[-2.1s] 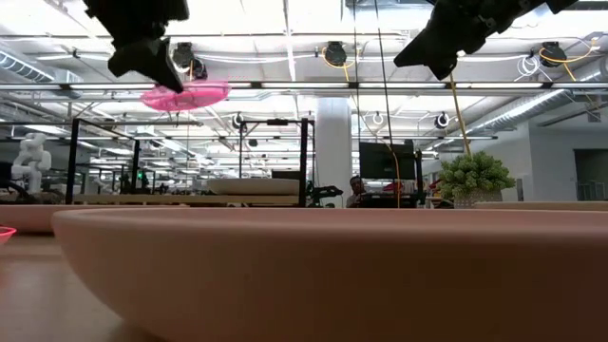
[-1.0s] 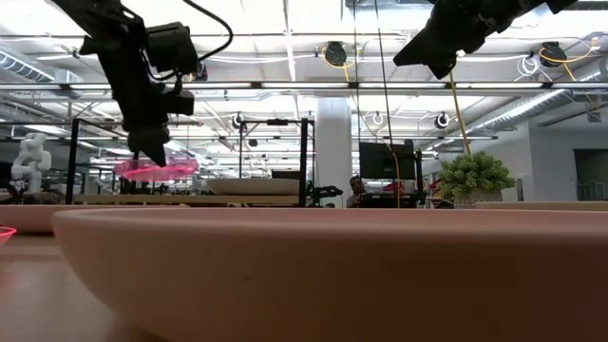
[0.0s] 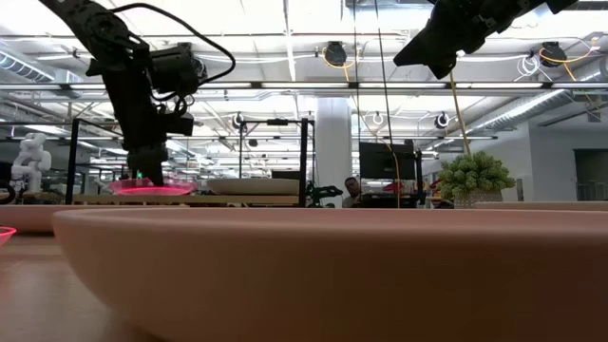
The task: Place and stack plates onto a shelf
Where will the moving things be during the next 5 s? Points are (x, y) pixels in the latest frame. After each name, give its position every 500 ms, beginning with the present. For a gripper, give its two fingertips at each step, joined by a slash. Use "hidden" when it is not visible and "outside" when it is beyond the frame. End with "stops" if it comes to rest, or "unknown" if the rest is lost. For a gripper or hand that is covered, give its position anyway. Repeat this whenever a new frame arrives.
beige plate: (559, 217) (559, 217) (559, 217) (559, 217) (559, 217) (559, 217) (559, 217) (559, 217) (559, 217) (543, 216) (538, 199)
robot's left gripper: (161, 184)/(161, 185) (163, 181)/(165, 185) (177, 151)/(180, 153) (184, 126)/(182, 125) (184, 111)/(179, 108) (186, 102)/(180, 98) stops
robot's right gripper: (396, 61)/(396, 61) (396, 61)/(396, 61) (396, 61)/(396, 61) (407, 31)/(407, 31) (478, 47)/(478, 47) outside outside outside/(604, 155) outside/(589, 229) (601, 232)/(597, 230) (601, 207)/(600, 206)

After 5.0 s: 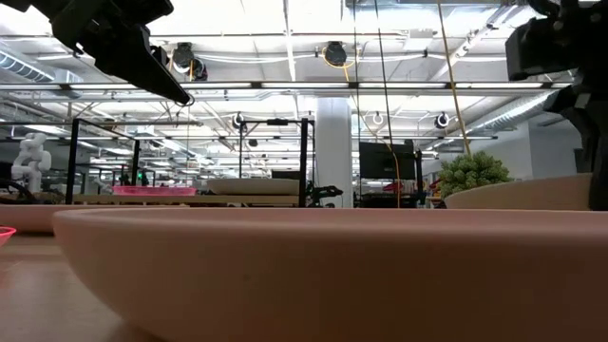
beige plate: (538, 199) (527, 172) (463, 121) (365, 53) (290, 23) (253, 16) (244, 53) (239, 101) (243, 124) (245, 135) (247, 146)
robot's left gripper: (187, 100)/(181, 97) (187, 100)/(181, 97) (184, 104)/(180, 99) (174, 96)/(167, 88) (157, 86)/(147, 75) (158, 84)/(150, 74) (154, 82)/(147, 70) stops
robot's right gripper: (601, 207)/(600, 206) (588, 170)/(587, 170) (502, 78)/(502, 78) (375, 33)/(375, 33) outside outside (242, 48)/(242, 48) (233, 99)/(233, 99) (240, 120)/(240, 120) (248, 134)/(248, 134) (252, 149)/(252, 149)

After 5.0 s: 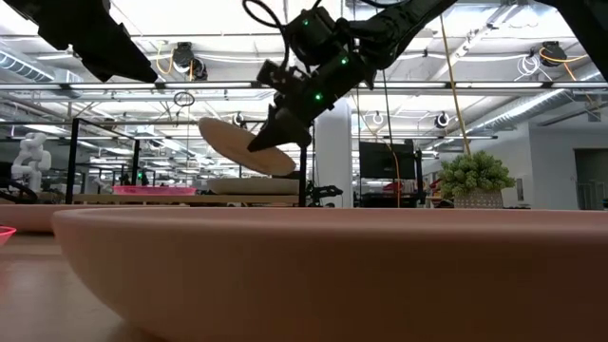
beige plate: (247, 146) (253, 153) (254, 167) (257, 181) stops
robot's left gripper: (155, 79)/(148, 67) (155, 79)/(148, 67) (155, 79)/(148, 67) (155, 79)/(148, 67) (155, 80)/(147, 68) (151, 78)/(143, 66) (155, 79)/(146, 70) (165, 85)/(158, 77) stops
robot's right gripper: (252, 149)/(252, 149) (258, 155)/(258, 154) (260, 156)/(260, 154) (262, 157)/(263, 149) (265, 103)/(267, 100) (351, 108)/(345, 109) (444, 168)/(437, 164) (482, 210)/(475, 203) (485, 225)/(479, 218) (475, 222)/(475, 221) (425, 164)/(425, 164)

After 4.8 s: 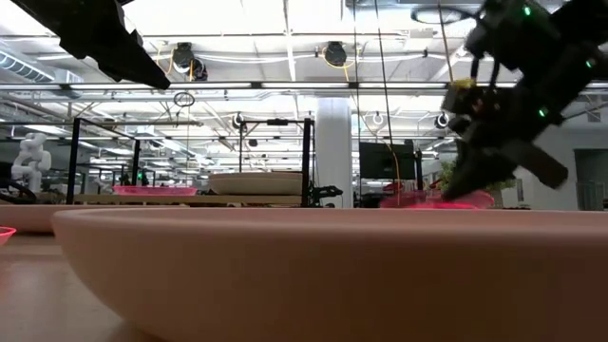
translucent pink plate: (436, 202) (383, 131) (382, 111) (363, 103) (358, 91) (354, 78) (346, 83) (351, 91) (347, 81) (341, 76) (320, 89)
robot's left gripper: (168, 86)/(162, 78) (181, 68)/(172, 60) (219, 36)/(205, 29) (220, 40)/(191, 39) (252, 65)/(228, 75) (268, 77)/(251, 86) (278, 71)/(262, 77) (278, 71)/(266, 76) (270, 86)/(267, 87) (264, 78)/(263, 78) (262, 93)/(262, 93)
robot's right gripper: (445, 195)/(445, 195) (410, 109)/(410, 109) (426, 79)/(426, 79) (418, 69)/(418, 69) (425, 40)/(425, 40) (426, 25)/(426, 25) (412, 28)/(412, 28) (415, 39)/(415, 39) (415, 39)/(415, 39) (396, 6)/(390, 10) outside

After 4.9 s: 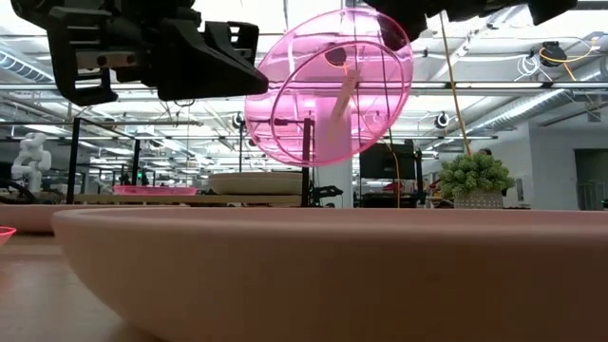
translucent pink plate: (329, 86) (284, 98) (241, 88) (204, 94) (175, 133) (158, 151) (152, 160) (150, 169) (152, 180) (155, 186) (154, 189)
robot's left gripper: (260, 86)/(260, 86) (247, 104)/(247, 104) (209, 59)/(209, 59) (189, 87)/(189, 87) (173, 125)/(173, 125) (163, 149)/(163, 149) (158, 153)/(159, 153) (157, 167)/(157, 167) (161, 178)/(161, 178) (164, 174)/(166, 179) (162, 171)/(168, 180)
robot's right gripper: outside outside outside outside outside/(427, 3) stops

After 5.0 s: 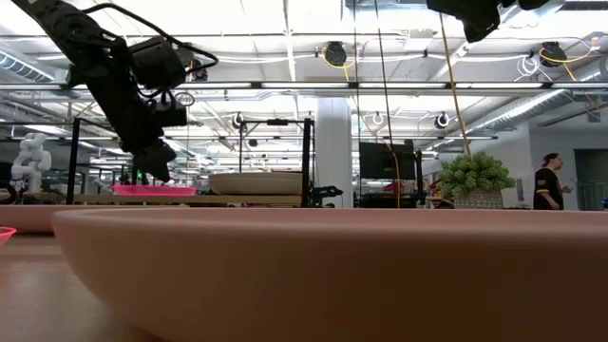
opaque salmon plate: (380, 276) (380, 276) (380, 276) (380, 276) (379, 276) (372, 276) (365, 276) (355, 276) (372, 268) (362, 219) (291, 105)
robot's left gripper: (162, 171)/(168, 180) (174, 140)/(183, 145) (179, 127)/(186, 130) stops
robot's right gripper: outside/(427, 4) outside/(438, 9) outside outside/(465, 46) outside outside outside outside/(598, 218) outside/(574, 272) (580, 240)/(574, 238) (396, 55)/(396, 55)

